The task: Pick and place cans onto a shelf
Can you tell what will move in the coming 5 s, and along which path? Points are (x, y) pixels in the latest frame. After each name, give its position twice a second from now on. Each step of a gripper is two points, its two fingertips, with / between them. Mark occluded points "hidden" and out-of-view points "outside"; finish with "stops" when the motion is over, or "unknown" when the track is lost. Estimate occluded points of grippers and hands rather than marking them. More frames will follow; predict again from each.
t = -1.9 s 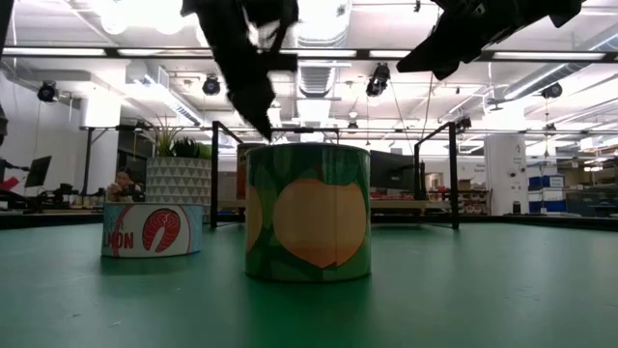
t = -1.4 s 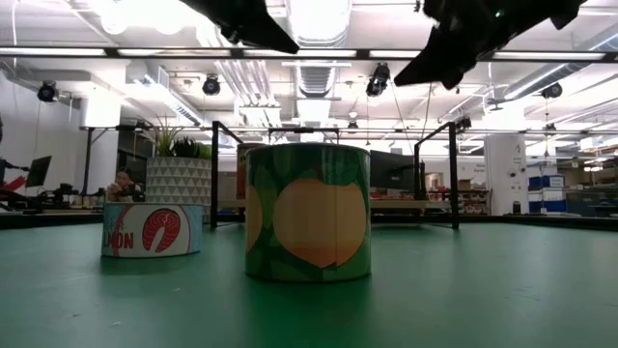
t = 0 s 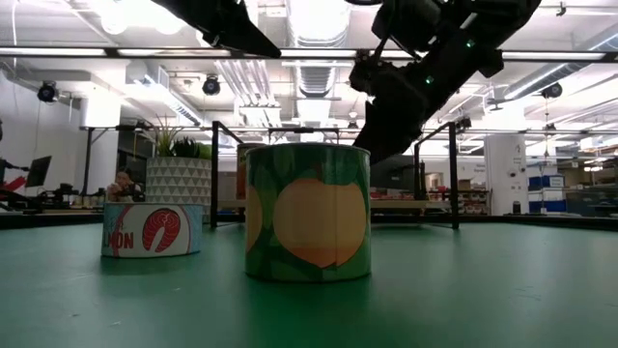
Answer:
white tomato sauce can: hidden hidden hidden (357, 168) (373, 174) (377, 179) (376, 182) stops
robot's right gripper: (345, 169)/(349, 172) (329, 214)/(333, 209) (302, 204)/(308, 201) (338, 171)/(342, 169) (366, 160)/(385, 159) (362, 175)/(385, 173) (361, 155)/(385, 156) (376, 140)/(380, 140) (370, 165)/(370, 165) (371, 174)/(372, 174) (381, 154)/(381, 154)

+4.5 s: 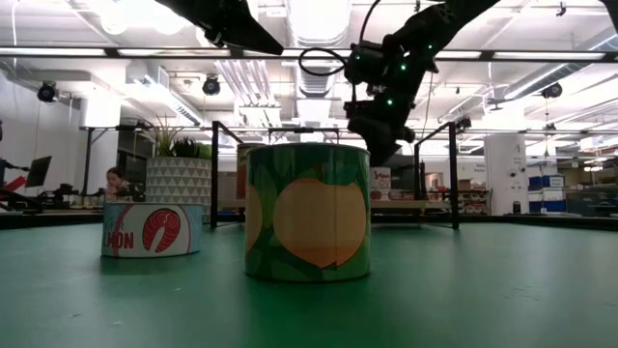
white tomato sauce can: (373, 184) (373, 184) (373, 184) (369, 184) (360, 184) (360, 184) (363, 184) stops
robot's left gripper: (282, 50)/(282, 50) (282, 50)/(282, 50) (282, 50)/(282, 50) (282, 50)/(282, 50) (282, 50)/(282, 50) (282, 50)/(282, 50) (282, 50)/(282, 50) (282, 50)/(282, 50) (283, 48)/(283, 48) outside (255, 22)/(255, 22)
robot's right gripper: (371, 174)/(372, 174) (381, 154)/(381, 154) (393, 165)/(393, 165) (392, 168)/(392, 168) (385, 157)/(385, 157) (363, 159)/(363, 159) (370, 175)/(370, 175) (371, 170)/(371, 170) (363, 137)/(363, 137) (401, 107)/(401, 107) (442, 112)/(442, 112)

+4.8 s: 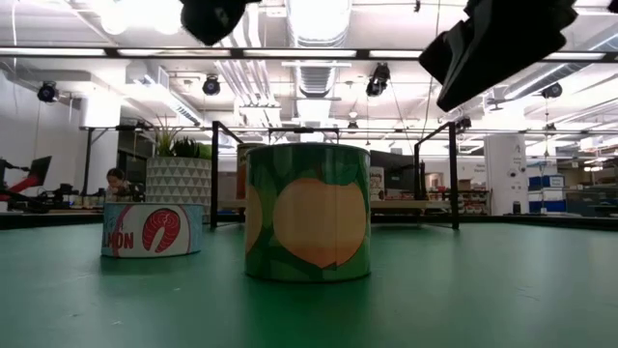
green sliced peaches can: (308, 212) (308, 212) (308, 212) (308, 212) (313, 210) (317, 206) (294, 209) (305, 212) (318, 212) stops
robot's left gripper: outside (233, 19)/(233, 19) (240, 129)/(240, 129) (253, 204)/(253, 204) (265, 204)/(265, 204) (278, 182)/(278, 182) (240, 204)/(240, 204) (251, 196)/(251, 196) (251, 202)/(251, 202) (280, 189)/(280, 189) (269, 208)/(269, 208)
robot's right gripper: (445, 106)/(445, 106) (438, 131)/(438, 131) (399, 162)/(399, 162) (352, 158)/(352, 158) (343, 179)/(342, 179) (390, 202)/(390, 202) (412, 208)/(411, 208) (394, 187)/(394, 187) (368, 149)/(368, 149) (385, 174)/(385, 174) (367, 176)/(367, 176)

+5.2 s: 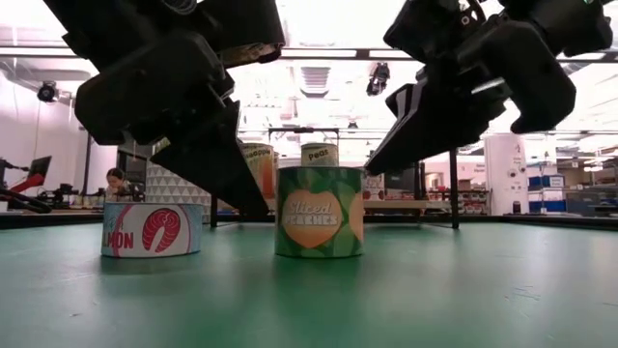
green sliced peaches can: (320, 212) (341, 212) (342, 212) (341, 212) (341, 212) (341, 212) (342, 212) (344, 210) (358, 136) (355, 92) (363, 121)
robot's left gripper: (264, 213)/(264, 213) (303, 186)/(303, 186) (298, 190)/(298, 190) (299, 188)/(299, 188) (300, 187)/(300, 187) (300, 187)/(300, 187) (301, 187)/(301, 187) (301, 187)/(301, 187) (277, 68)/(277, 68) outside outside
robot's right gripper: (373, 171)/(373, 171) (405, 177)/(405, 177) (408, 182)/(407, 182) (404, 164)/(385, 173) (376, 111)/(353, 134) (377, 169)/(352, 172) (369, 192)/(347, 187) (363, 205)/(346, 198) (391, 123)/(372, 131) (349, 69)/(351, 72) (368, 116)/(372, 118)

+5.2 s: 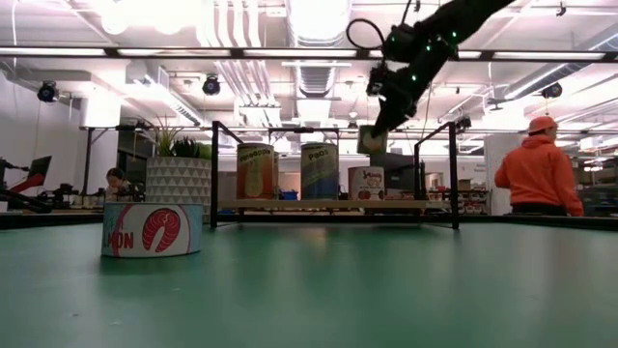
green sliced peaches can: (372, 139) (368, 156) hidden hidden hidden hidden (359, 185) stops
robot's left gripper: outside outside outside outside outside outside outside outside outside outside (244, 14)/(244, 14)
robot's right gripper: (374, 133)/(379, 134) (369, 151)/(374, 150) (367, 176)/(371, 174) (370, 172)/(375, 170) (387, 160)/(390, 156) (388, 174)/(388, 174) (377, 173)/(377, 173) (373, 168)/(373, 168) (363, 122)/(363, 122) (346, 90)/(346, 90) (334, 92)/(334, 92)

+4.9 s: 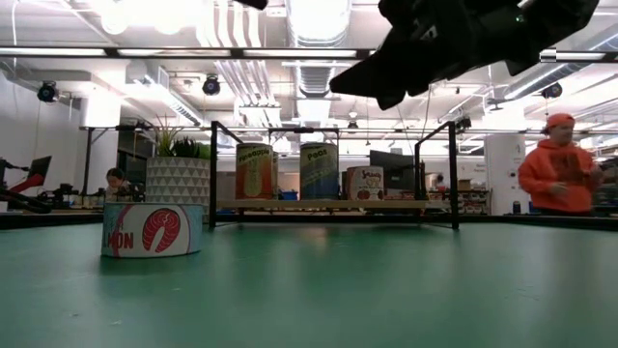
robot's left gripper: (263, 4)/(263, 4) outside outside outside outside outside (74, 69)/(54, 54) outside outside (38, 93)/(15, 80) outside
robot's right gripper: (332, 88)/(332, 88) (339, 104)/(338, 105) (343, 107)/(343, 107) (350, 100)/(350, 100) (350, 100)/(350, 100) (352, 105)/(352, 105) (367, 86)/(367, 86) (381, 85)/(381, 85) (379, 85)/(379, 85) (380, 83)/(380, 83) (390, 6)/(389, 6)

